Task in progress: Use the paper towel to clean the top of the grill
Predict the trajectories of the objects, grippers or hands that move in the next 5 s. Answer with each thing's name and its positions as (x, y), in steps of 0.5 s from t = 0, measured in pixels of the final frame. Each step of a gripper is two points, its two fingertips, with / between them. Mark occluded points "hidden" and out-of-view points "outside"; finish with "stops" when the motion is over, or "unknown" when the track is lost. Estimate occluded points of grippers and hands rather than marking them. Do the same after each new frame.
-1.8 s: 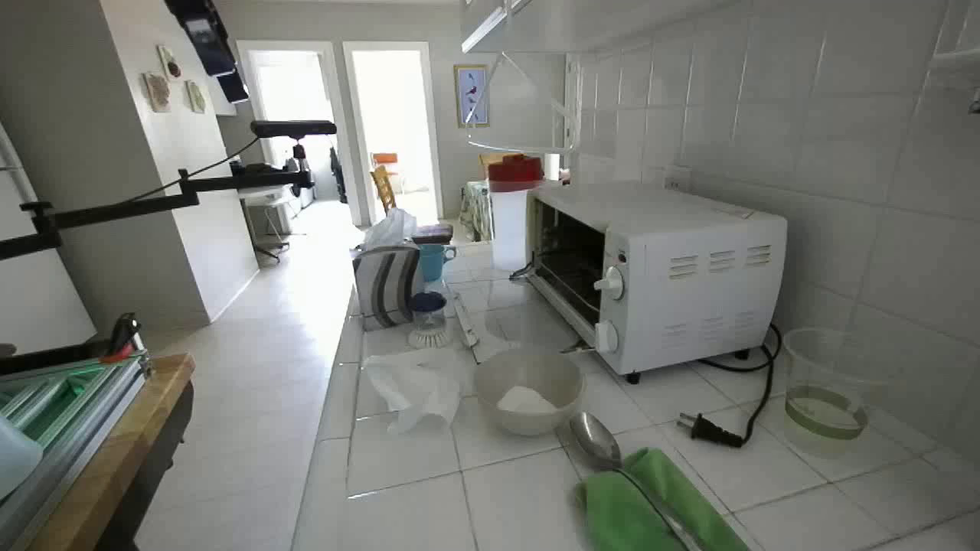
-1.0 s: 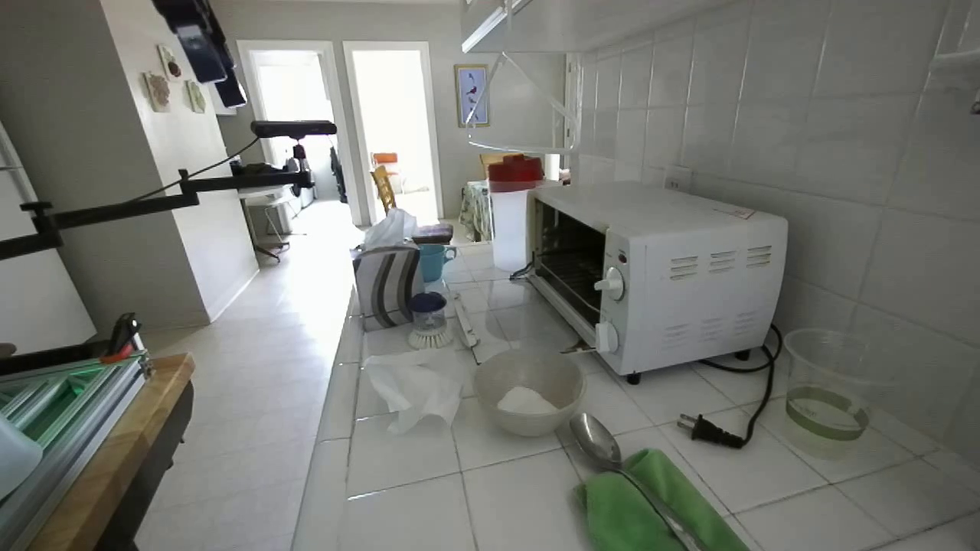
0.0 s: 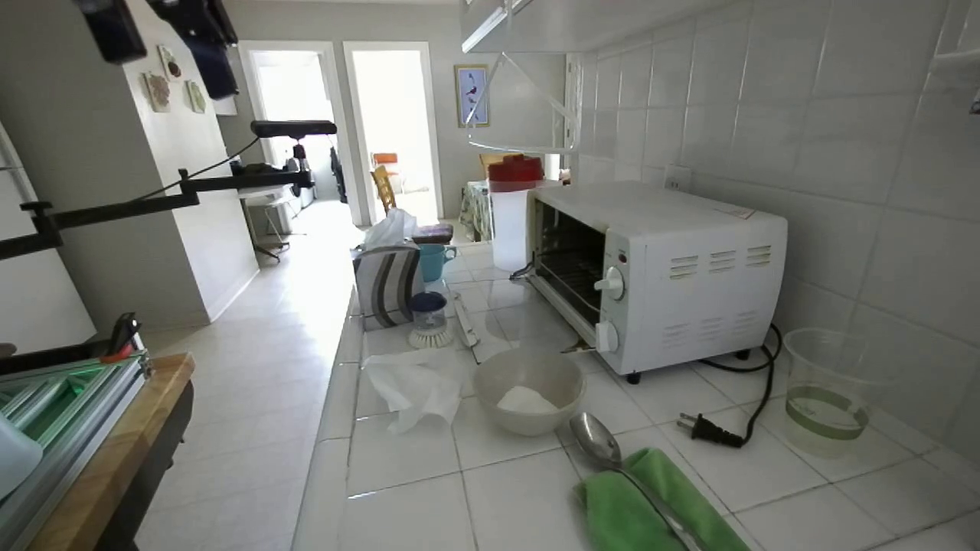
gripper: (128, 55)/(222, 93) (222, 186)/(292, 198) (292, 225)/(332, 210) (360, 177)/(384, 167) (450, 166)/(452, 145) (434, 238)/(439, 202) (390, 299)/(397, 261) (391, 299)/(397, 261) (374, 338)/(384, 294) (363, 371)/(372, 326) (380, 384)/(384, 339)

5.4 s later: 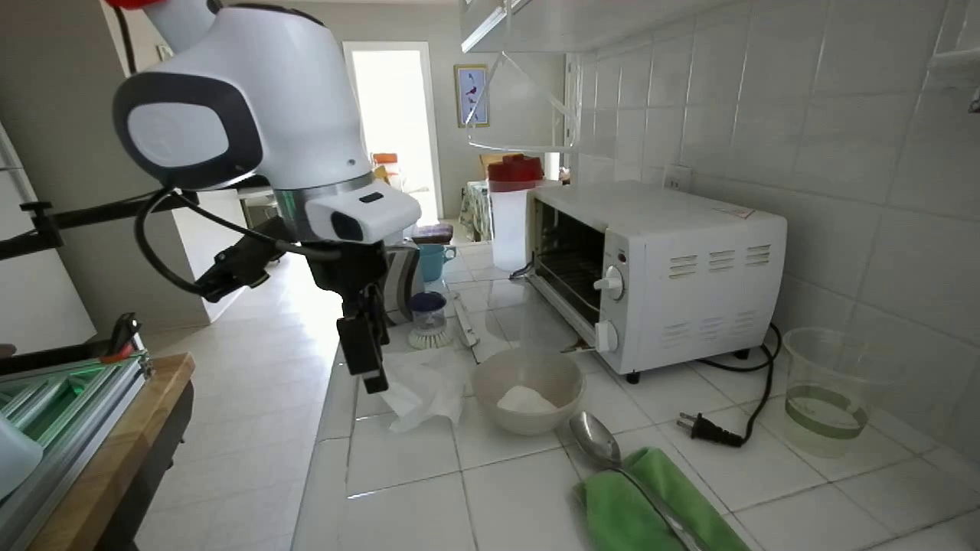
white paper towel: (420, 387) (414, 387) (406, 381) (385, 340) (379, 331) (404, 294) (461, 275) (538, 239) (591, 213) (580, 216) (577, 225)
gripper: (380, 389)/(381, 347) (379, 389)/(379, 367) (385, 370)/(385, 370) (357, 327)/(357, 327) (347, 315)/(347, 314) (355, 222)/(355, 222) (406, 221)/(405, 221) (511, 163)/(511, 163) (527, 156)/(527, 156) (522, 171)/(522, 170) (521, 172)/(521, 172)

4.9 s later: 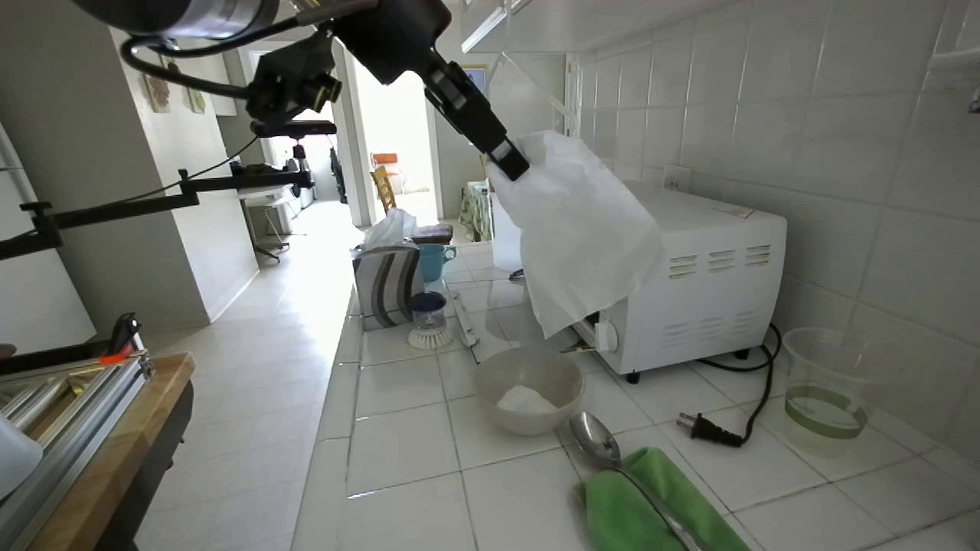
white paper towel: (576, 225) (603, 216) (628, 200) (635, 195) (650, 201) (654, 202) (654, 202) (654, 202) (682, 194) (707, 155) (700, 180)
gripper: (521, 172)/(521, 172) (540, 168)/(539, 168) (567, 143)/(567, 143) (577, 143)/(577, 143) (598, 143)/(598, 143) (600, 146)/(600, 146) (600, 146)/(600, 146) (600, 146)/(600, 146) (629, 126)/(629, 126) (652, 90)/(651, 90) (639, 131)/(638, 131)

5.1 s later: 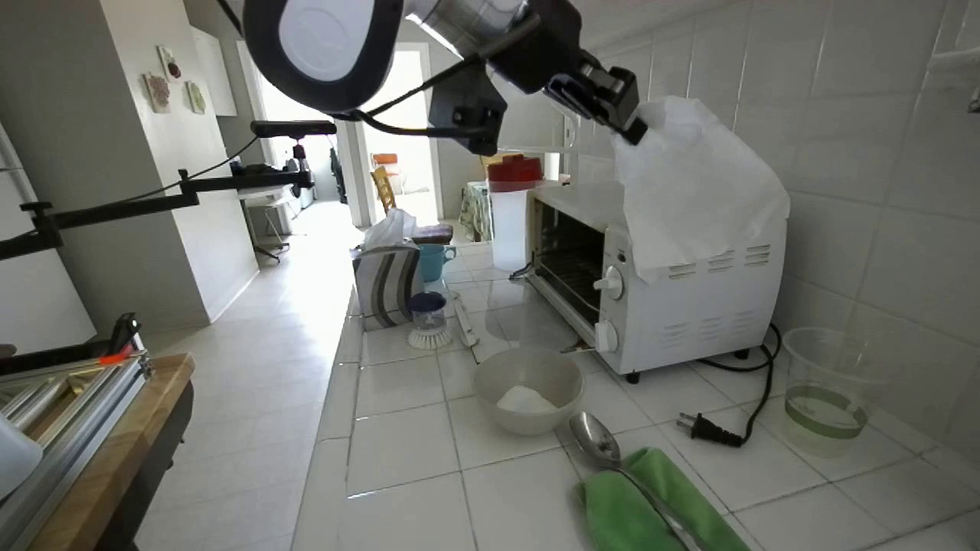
white paper towel: (698, 185) (694, 198) (679, 211) (674, 216) (670, 215) (670, 210) (661, 199) (637, 195) (658, 198) (681, 202) (649, 195)
gripper: (639, 135)/(638, 135) (635, 164)/(635, 164) (629, 190)/(629, 190) (622, 201)/(621, 201) (618, 209)/(618, 208) (628, 197)/(628, 197) (623, 195)/(622, 195) (606, 197)/(605, 197) (611, 202)/(610, 202) (624, 213)/(623, 213) (599, 202)/(598, 202)

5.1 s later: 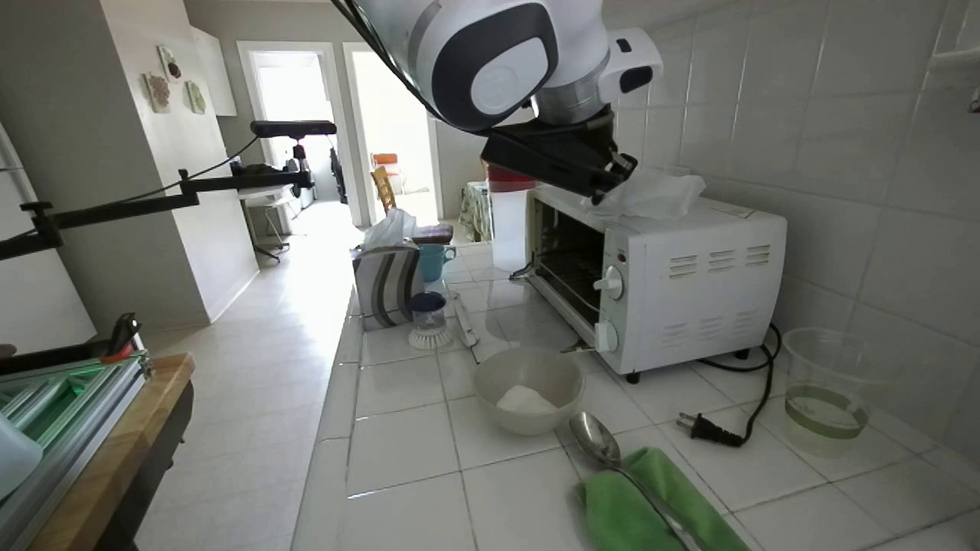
white paper towel: (645, 194) (670, 200) (669, 200) (647, 196) (665, 201) (655, 199) (642, 197) (648, 199) (653, 203) (653, 204) (663, 207)
white wire holder: (499, 106) (509, 107) (512, 105) (492, 97) (517, 107) (514, 107) (508, 106) (512, 109) (520, 111) (525, 108) (527, 107)
gripper: (598, 202)/(597, 202) (613, 212)/(612, 211) (611, 209)/(610, 209) (594, 204)/(593, 204) (614, 214)/(613, 213) (605, 212)/(605, 211) (587, 205)/(587, 205) (607, 211)/(607, 211) (636, 211)/(635, 211) (647, 213)/(647, 213) (656, 227)/(655, 227)

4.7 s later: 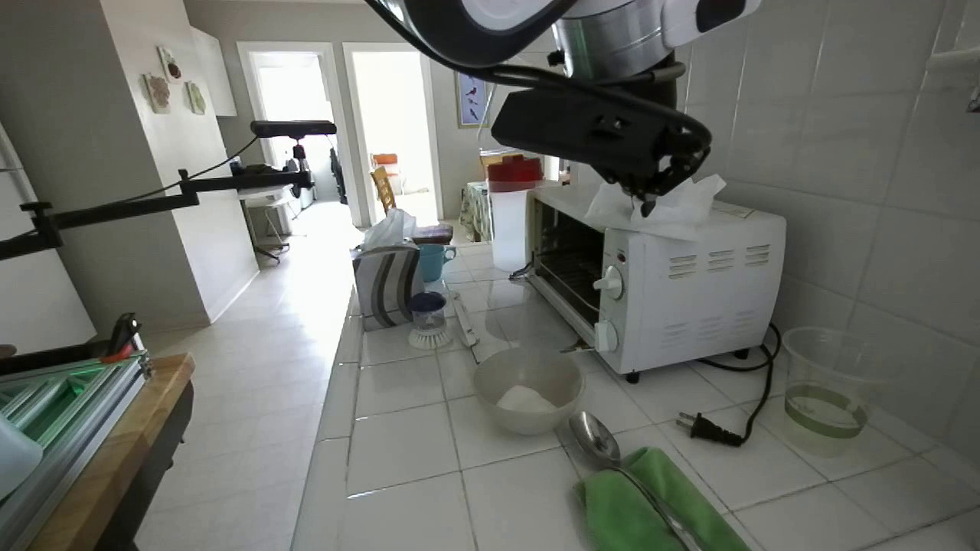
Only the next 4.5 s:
white paper towel: (654, 204) (668, 208) (680, 211) (680, 202) (680, 192) (675, 189) (665, 194) (656, 199) (633, 195) (606, 188)
gripper: (647, 214)/(646, 214) (667, 236)/(667, 236) (706, 227)/(705, 227) (719, 232)/(718, 232) (693, 194)/(693, 194) (644, 200)/(643, 200) (651, 227)/(650, 227) (662, 224)/(661, 224) (647, 185)/(646, 185) (568, 185)/(567, 185)

